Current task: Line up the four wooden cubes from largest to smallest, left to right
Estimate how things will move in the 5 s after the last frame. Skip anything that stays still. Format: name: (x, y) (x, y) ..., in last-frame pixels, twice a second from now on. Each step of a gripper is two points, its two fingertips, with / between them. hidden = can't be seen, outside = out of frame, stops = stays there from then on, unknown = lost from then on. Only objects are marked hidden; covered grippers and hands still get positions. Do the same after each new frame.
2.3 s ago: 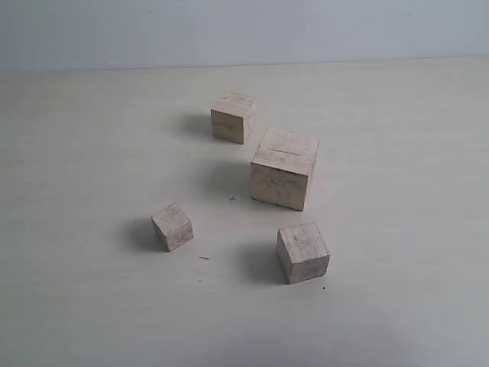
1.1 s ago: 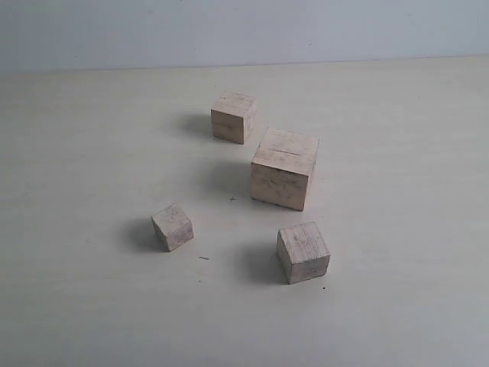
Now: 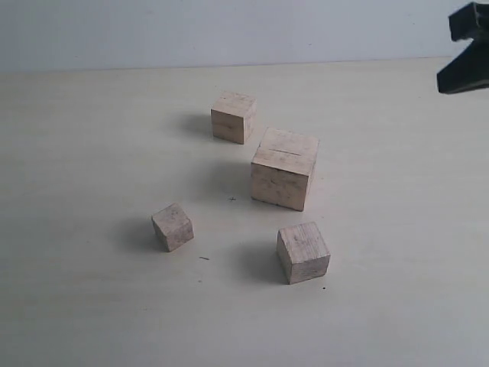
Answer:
largest wooden cube: (284, 169) (284, 169) (284, 169) (284, 169) (284, 169) (284, 169) (284, 169) (284, 169) (285, 167) (280, 142) (217, 130)
robot's right gripper: (442, 82)/(443, 82) (422, 16)/(423, 16) (313, 102)/(355, 70) (267, 124)/(297, 81) (266, 158)/(289, 115) (263, 164)/(284, 122) (272, 176)/(293, 136) (277, 180)/(297, 138) (278, 182)/(299, 145) (275, 150)/(297, 118) (211, 104)/(225, 61)

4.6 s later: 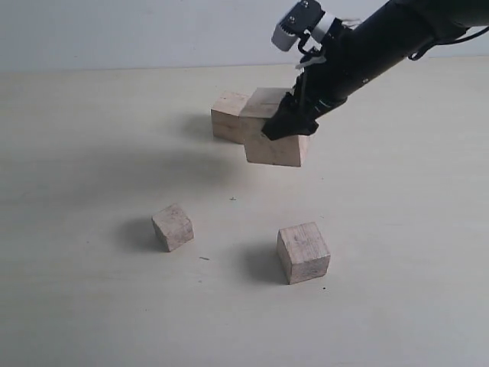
largest wooden cube: (275, 127) (195, 131) (154, 144) (161, 160) (170, 168) (171, 161) stops
robot's right gripper: (265, 131)/(287, 100) (180, 120)/(190, 73) (146, 154)/(146, 108) (160, 171)/(167, 133) (169, 181)/(179, 145) (171, 175)/(181, 137) (170, 177)/(177, 137) (173, 184)/(180, 138) (171, 173)/(179, 121) (156, 139)/(167, 86) (173, 119)/(190, 67)

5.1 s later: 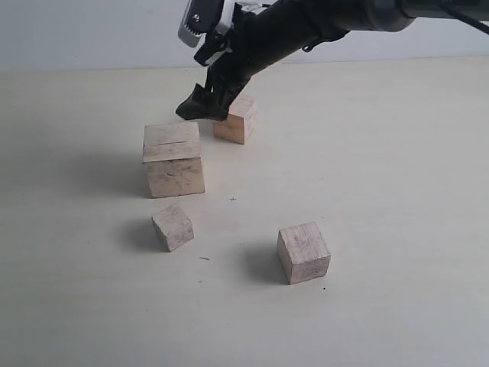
largest wooden cube: (173, 160) (173, 160) (173, 160) (173, 160) (173, 160) (173, 160) (167, 161) (160, 162) stops
second-largest wooden cube: (233, 117) (233, 117) (233, 117) (233, 117) (236, 120) (246, 143) (215, 161) (210, 161) (210, 169) stops
robot's right gripper: (180, 112)/(199, 62) (229, 95)/(250, 51) (233, 106)/(256, 69) (230, 123)/(251, 87) (233, 119)/(248, 98) (250, 147)/(250, 118) (223, 169)/(220, 139) (216, 170)/(218, 142) (217, 178)/(217, 150) (216, 177)/(218, 149) (224, 177)/(228, 144)

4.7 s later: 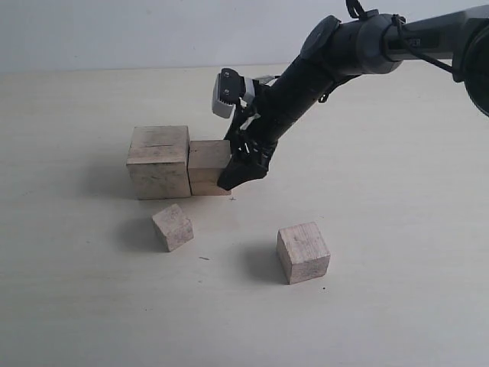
second-smallest wooden cube: (303, 252) (303, 252) (303, 252) (303, 252) (303, 252) (303, 252) (303, 252) (304, 257) (317, 186) (323, 147) (283, 148)
robot's right gripper: (221, 188)/(224, 155) (224, 158)/(232, 126) (261, 111)/(261, 111) (304, 133)/(304, 133) (292, 221)/(293, 221) (274, 229)/(323, 212) (269, 249)/(334, 233) (282, 262)/(326, 254) (289, 211)/(329, 193) (334, 137)/(351, 111) (284, 152)/(282, 125)

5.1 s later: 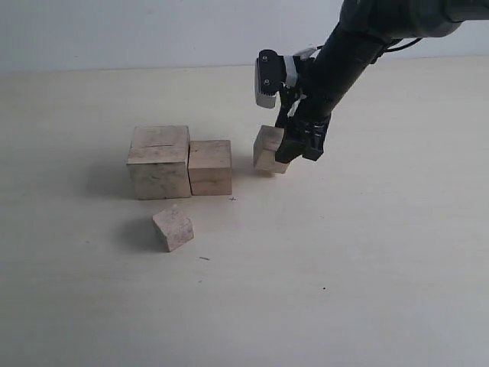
second-smallest wooden cube: (272, 150) (261, 159) (251, 168) (251, 168) (251, 168) (249, 169) (245, 169) stops
robot's right gripper: (280, 160)/(279, 134) (263, 175)/(260, 149) (257, 180)/(254, 153) (257, 186)/(255, 149) (280, 161)/(288, 126) (275, 168)/(285, 134) (266, 168)/(278, 135) (279, 154)/(294, 120) (266, 127)/(267, 126) (155, 238)/(181, 224) (153, 242)/(202, 213)

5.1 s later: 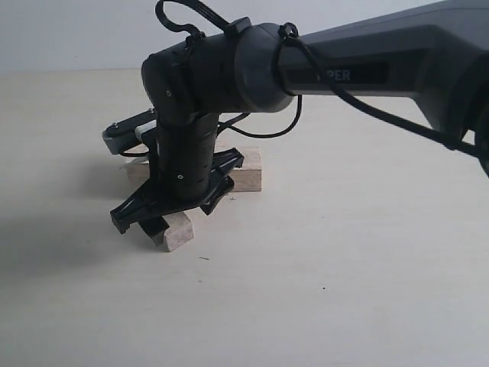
smallest wooden cube: (173, 227) (173, 227) (189, 232) (296, 119) (331, 106) (309, 129) (295, 142) (283, 158) (281, 164) (280, 168) (280, 171)
robot's right gripper: (153, 240)/(202, 212) (154, 246)/(201, 219) (176, 248)/(206, 228) (271, 113)/(299, 95) (330, 117)/(339, 95) (319, 140)/(323, 117) (299, 169)/(296, 147) (293, 172)/(290, 150) (293, 173)/(290, 151) (290, 179)/(289, 158) (285, 171)/(286, 140)

